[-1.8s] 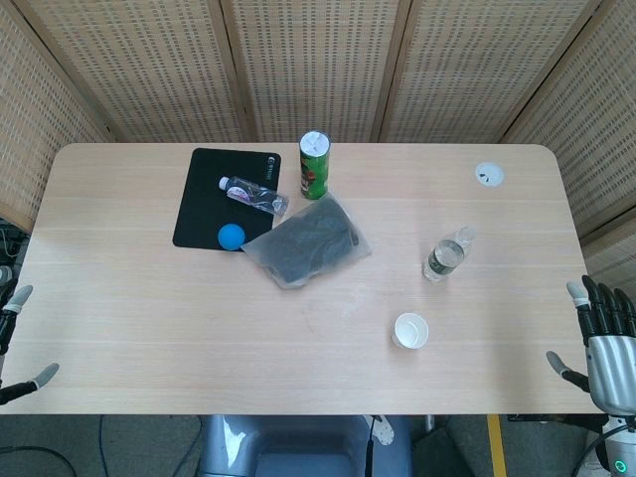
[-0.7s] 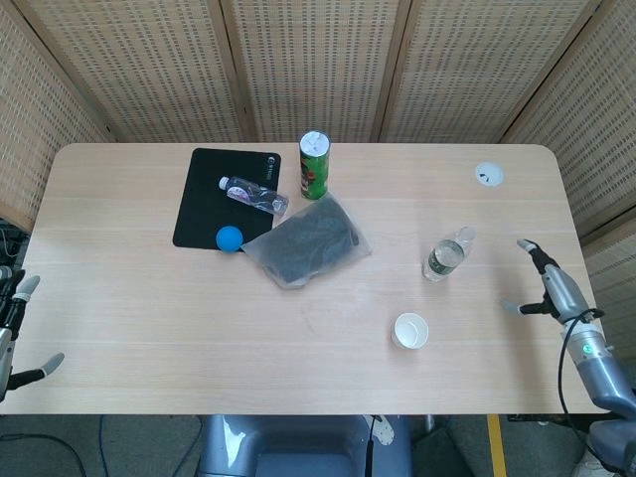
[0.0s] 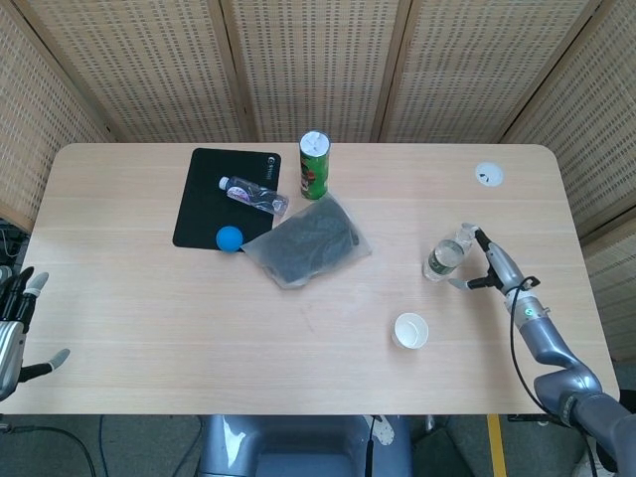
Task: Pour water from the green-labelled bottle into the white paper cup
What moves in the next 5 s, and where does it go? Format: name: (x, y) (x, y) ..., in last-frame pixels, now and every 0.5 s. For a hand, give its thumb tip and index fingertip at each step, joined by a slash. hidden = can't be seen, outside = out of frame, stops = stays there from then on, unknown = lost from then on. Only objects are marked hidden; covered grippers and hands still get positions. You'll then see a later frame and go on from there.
green-labelled clear water bottle: (447, 255) (441, 255) (440, 255) (454, 255) (483, 283) (493, 306) (491, 309) (491, 307) (484, 304) (475, 305) (473, 303)
right robot hand: (450, 281)/(464, 226) (433, 275)/(447, 220) (425, 267)/(437, 229) (437, 267)/(443, 238) (467, 297)/(468, 265) (483, 321)/(481, 288) (482, 324)/(477, 293) (482, 324)/(474, 292) (473, 322)/(464, 291) (461, 322)/(453, 292) (458, 322)/(449, 293)

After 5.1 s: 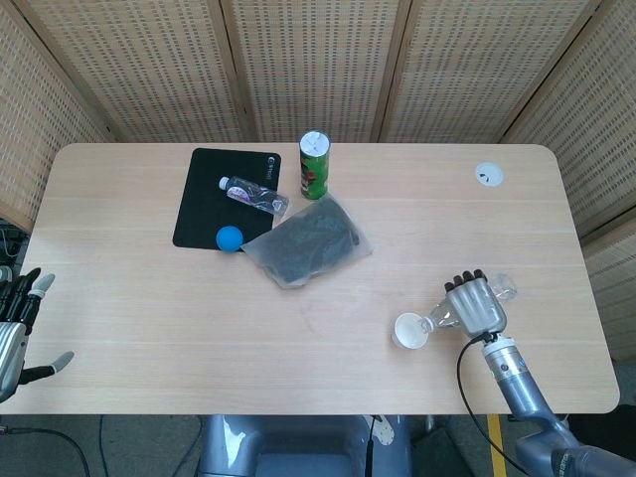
green-labelled clear water bottle: (472, 303) (472, 302) (475, 301) (473, 300) (460, 287) (444, 274) (432, 268) (429, 270) (427, 273) (424, 276) (423, 276)
right robot hand: (457, 322)/(448, 293) (456, 321)/(448, 293) (458, 320)/(450, 291) (459, 316)/(451, 286) (449, 303)/(445, 271) (432, 290)/(434, 257) (418, 282)/(425, 250) (414, 280)/(421, 250) (412, 284)/(417, 252) (415, 290)/(423, 240) (434, 297)/(443, 237)

